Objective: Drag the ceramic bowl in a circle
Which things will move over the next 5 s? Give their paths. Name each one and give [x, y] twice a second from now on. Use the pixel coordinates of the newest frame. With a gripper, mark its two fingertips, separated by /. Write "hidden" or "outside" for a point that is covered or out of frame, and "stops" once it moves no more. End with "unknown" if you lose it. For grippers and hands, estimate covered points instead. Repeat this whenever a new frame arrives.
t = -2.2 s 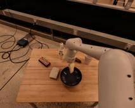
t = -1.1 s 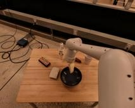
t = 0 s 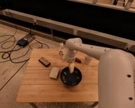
black ceramic bowl: [71, 77] [71, 77] [71, 77] [71, 77] [71, 77] [71, 77] [71, 77] [72, 77] [72, 78] [72, 81] [65, 77]
robot's right gripper: [70, 74]/[62, 65] [70, 74]/[62, 65] [72, 75]/[64, 66] [76, 81]/[68, 71] [79, 91]/[70, 79] [79, 94]/[71, 82] [77, 91]/[74, 85] [75, 87]/[74, 86] [76, 88]/[75, 87] [73, 91]/[72, 90] [67, 87]/[67, 87]

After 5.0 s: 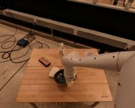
black ceramic bowl: [65, 77] [74, 76] [77, 79] [71, 81] [62, 80] [62, 75] [73, 74] [77, 80] [71, 86] [61, 86] [63, 79]
beige sponge: [54, 72] [54, 72] [54, 72] [54, 72] [53, 72] [52, 70] stops
robot's right gripper: [67, 87]/[67, 87] [77, 86]/[76, 85] [81, 90]/[81, 89] [73, 94]/[73, 93] [64, 90]/[64, 89] [67, 83]/[67, 83] [77, 83]/[77, 82] [81, 90]/[81, 89] [76, 97]/[75, 97] [63, 96]/[62, 96] [66, 87]/[65, 87]

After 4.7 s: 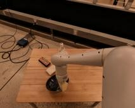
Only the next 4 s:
black ceramic bowl: [57, 83] [66, 76] [71, 79] [76, 82] [69, 81] [69, 76] [72, 73] stops
robot's right gripper: [62, 93]/[62, 93] [71, 85]/[70, 84] [79, 87]/[79, 86] [81, 94]/[81, 93] [72, 92]/[72, 91] [73, 86]/[72, 85] [76, 86]/[72, 80] [77, 87]/[72, 78] [77, 87]/[72, 78]

